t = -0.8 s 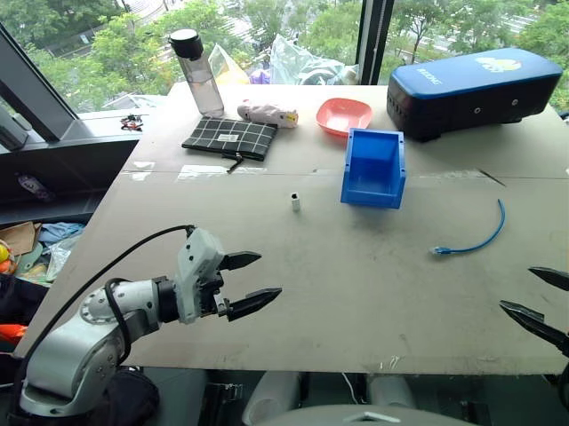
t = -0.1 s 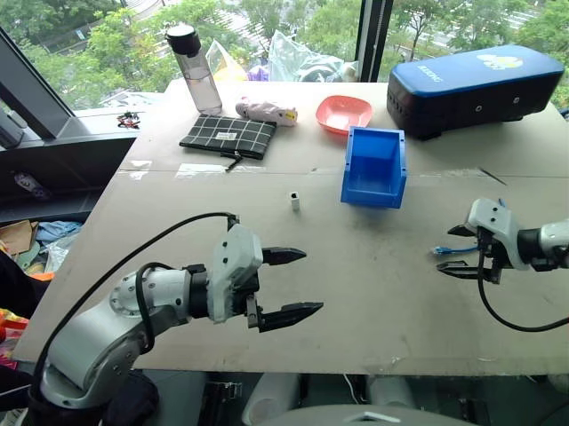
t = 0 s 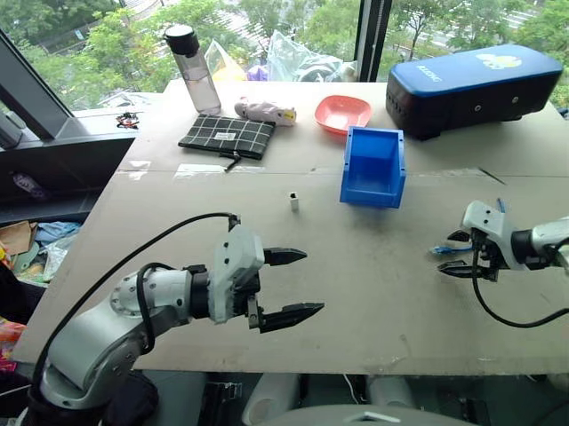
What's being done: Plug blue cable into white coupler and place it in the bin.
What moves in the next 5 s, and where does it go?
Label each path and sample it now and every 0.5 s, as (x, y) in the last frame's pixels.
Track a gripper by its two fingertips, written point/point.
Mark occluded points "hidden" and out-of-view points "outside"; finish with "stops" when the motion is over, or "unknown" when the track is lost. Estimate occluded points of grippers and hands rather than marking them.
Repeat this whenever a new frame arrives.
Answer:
blue cable: (483, 240) (471, 243) (449, 246) (432, 247) (432, 245) (433, 226) (430, 209) (429, 204) (429, 203) (431, 205) (403, 203)
white coupler: (294, 201) (289, 203) (290, 202) (290, 202) (285, 204) (285, 204) (285, 204) hidden hidden (285, 204) (303, 225)
left gripper: (308, 255)/(325, 305) (299, 243)/(322, 289) (313, 236)/(332, 278) (338, 228)/(354, 265) (374, 237)/(382, 258) (383, 239)/(387, 246) (384, 230)/(388, 236) (381, 228)/(384, 235) (327, 212)/(338, 224) (267, 185)/(287, 205) (292, 212)/(308, 231)
right gripper: (446, 237)/(437, 267) (421, 248)/(418, 253) (408, 247)/(401, 266) (414, 254)/(401, 284) (461, 273)/(438, 299) (445, 263)/(416, 282) (407, 233)/(388, 242) (385, 216)/(378, 220) (382, 213)/(378, 216) (388, 214)/(383, 217) (366, 225)/(362, 230)

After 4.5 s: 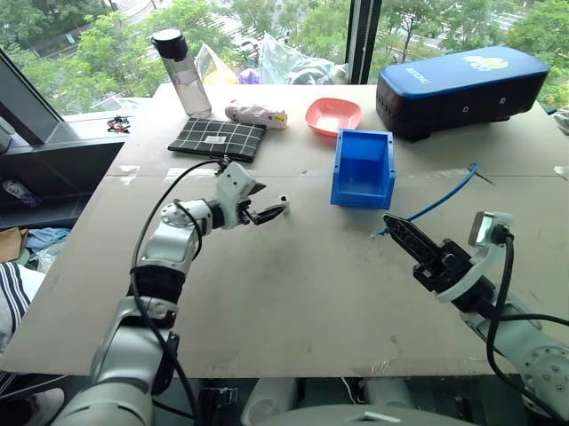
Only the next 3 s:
blue cable: (431, 205) (403, 203) (375, 201) (353, 198) (340, 196) (343, 201) (358, 154)
white coupler: (285, 204) (303, 225) (320, 247) (334, 264) (334, 264) (333, 267) (344, 207)
left gripper: (267, 185)/(287, 205) (292, 212)/(308, 231) (318, 238)/(329, 256) (339, 259)/(346, 277) (339, 259)/(346, 277) (334, 241)/(343, 280) (289, 211)/(313, 238)
right gripper: (388, 214)/(383, 217) (366, 225)/(362, 230) (344, 237)/(341, 243) (327, 246)/(324, 253) (324, 251)/(321, 257) (328, 247)/(326, 254) (343, 173)/(340, 178)

